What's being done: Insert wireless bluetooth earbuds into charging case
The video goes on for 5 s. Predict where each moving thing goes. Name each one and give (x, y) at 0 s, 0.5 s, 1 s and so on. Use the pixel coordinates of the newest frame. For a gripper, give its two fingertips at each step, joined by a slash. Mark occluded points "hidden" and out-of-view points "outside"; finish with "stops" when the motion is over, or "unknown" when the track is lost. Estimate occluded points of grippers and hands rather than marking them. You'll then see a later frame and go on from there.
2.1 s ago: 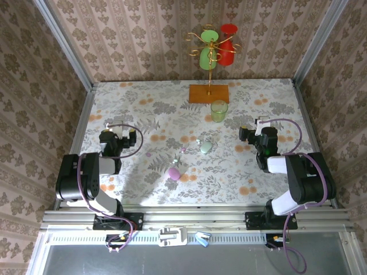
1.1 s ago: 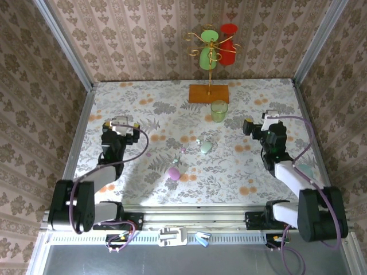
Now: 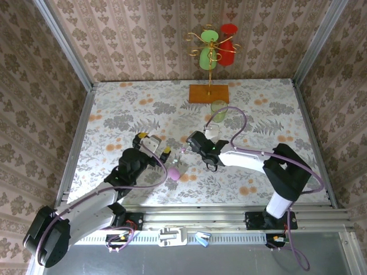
mint green charging case: hidden hidden hidden hidden (196, 160) (196, 160) (196, 160) (196, 160) (198, 157) (201, 154) (201, 150)
robot's left gripper: (149, 134)/(168, 145) (148, 134)/(168, 145) (148, 134)/(167, 145) (148, 135)/(167, 146) (148, 135)/(168, 147) (149, 135)/(168, 147) (149, 136)/(168, 147) (149, 136)/(168, 147) (149, 135)/(168, 146) (170, 140)/(183, 158) (192, 138)/(194, 161)
robot's right gripper: (200, 141)/(217, 143) (199, 144)/(214, 148) (201, 146)/(209, 147) (198, 153)/(205, 150) (194, 169)/(203, 161) (193, 165)/(203, 157) (194, 165)/(202, 158) (195, 166)/(202, 160) (196, 166)/(202, 161) (202, 158)/(206, 152) (203, 156)/(206, 149)

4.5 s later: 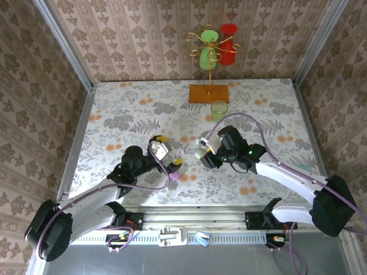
mint green charging case: (201, 154) (201, 150) (197, 150) (196, 148) (194, 147) (193, 147) (193, 146) (193, 146) (192, 142) (183, 129) (177, 121)
robot's left gripper: (170, 139)/(183, 157) (191, 138)/(194, 161) (195, 142)/(193, 157) (195, 144)/(193, 156) (195, 146)/(193, 155) (195, 146)/(193, 154) (194, 147)/(193, 154) (194, 145)/(193, 151) (193, 146)/(192, 152) (183, 129)/(184, 135) (177, 122)/(180, 128)
robot's right gripper: (201, 158)/(206, 153) (203, 156)/(206, 149) (200, 155)/(201, 148) (197, 154)/(199, 147) (195, 152)/(196, 145) (195, 152)/(197, 145) (194, 154)/(197, 140) (197, 144)/(205, 127) (198, 139)/(207, 122) (205, 125)/(218, 114) (205, 129)/(219, 130)

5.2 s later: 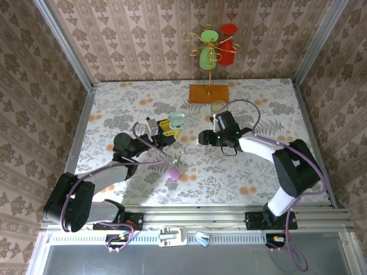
mint green charging case: (177, 121) (178, 123) (178, 124) (178, 124) (178, 124) (178, 124) (178, 124) (179, 124) (181, 123) (183, 122) (185, 123)
robot's left gripper: (177, 123)/(179, 129) (178, 125)/(180, 130) (178, 126)/(181, 131) (178, 126)/(181, 131) (178, 126)/(181, 131) (178, 126)/(181, 131) (178, 126)/(180, 131) (178, 125)/(181, 130) (180, 124)/(183, 129) (184, 124)/(187, 129) (185, 124)/(189, 129)
robot's right gripper: (201, 138)/(211, 139) (196, 136)/(204, 136) (195, 137)/(201, 137) (193, 138)/(198, 138) (193, 139)/(197, 139) (194, 139)/(196, 139) (199, 138)/(202, 138) (208, 138)/(211, 138) (207, 132)/(210, 132) (193, 122)/(196, 122) (184, 121)/(186, 121)

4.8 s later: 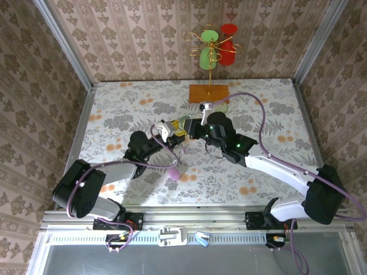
mint green charging case: (185, 123) (186, 123) (184, 121) (177, 119) (168, 115) (164, 115) stops
robot's left gripper: (185, 124)/(188, 129) (185, 124)/(188, 129) (184, 123)/(188, 128) (179, 120)/(183, 124) (167, 116)/(171, 120) (164, 117)/(168, 121) stops
robot's right gripper: (185, 120)/(188, 120) (181, 122)/(184, 122) (179, 122)/(186, 122) (189, 124)/(198, 123) (194, 138)/(203, 138) (172, 159)/(180, 160) (170, 163)/(177, 165) (168, 154)/(175, 155) (169, 156)/(177, 156) (170, 157)/(177, 158) (166, 153)/(173, 152)

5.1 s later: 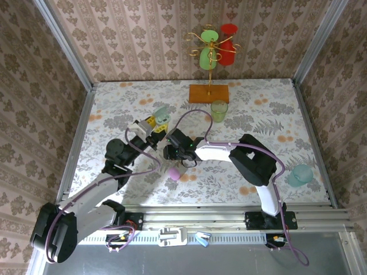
mint green charging case: (161, 116) (155, 113) stops
mint green earbud: (165, 117) (159, 114) stops
mint green earbud: hidden hidden hidden hidden hidden (188, 167) (188, 167) hidden (194, 172) (194, 172) hidden
robot's left gripper: (161, 118)/(166, 122) (155, 116)/(161, 119) stops
robot's right gripper: (167, 152)/(174, 152) (164, 152)/(172, 150) (169, 154)/(176, 152) (171, 156)/(178, 153) (173, 157)/(179, 154) (186, 161)/(192, 159) (202, 160)/(209, 158) (184, 159)/(191, 156) (191, 163)/(197, 159) (201, 161)/(208, 157) (191, 166)/(197, 161)

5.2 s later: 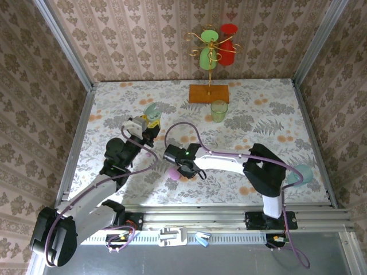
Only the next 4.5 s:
mint green charging case: (153, 112) (153, 112) (153, 112) (158, 115) (164, 118) (175, 125) (184, 130) (185, 131) stops
mint green earbud: (157, 113) (157, 113) (157, 113) (162, 117) (168, 120) (179, 126) (187, 131) stops
robot's left gripper: (152, 115)/(158, 118) (152, 116)/(158, 118) (152, 115)/(158, 118) (152, 115)/(158, 118) (158, 117)/(163, 120) (176, 127)/(179, 132) (184, 132)/(186, 137) stops
robot's right gripper: (191, 169)/(195, 164) (192, 170)/(196, 165) (193, 171)/(196, 167) (194, 171)/(196, 168) (197, 160)/(200, 157) (198, 139)/(200, 139) (189, 131)/(191, 131) (189, 131)/(191, 131) stops

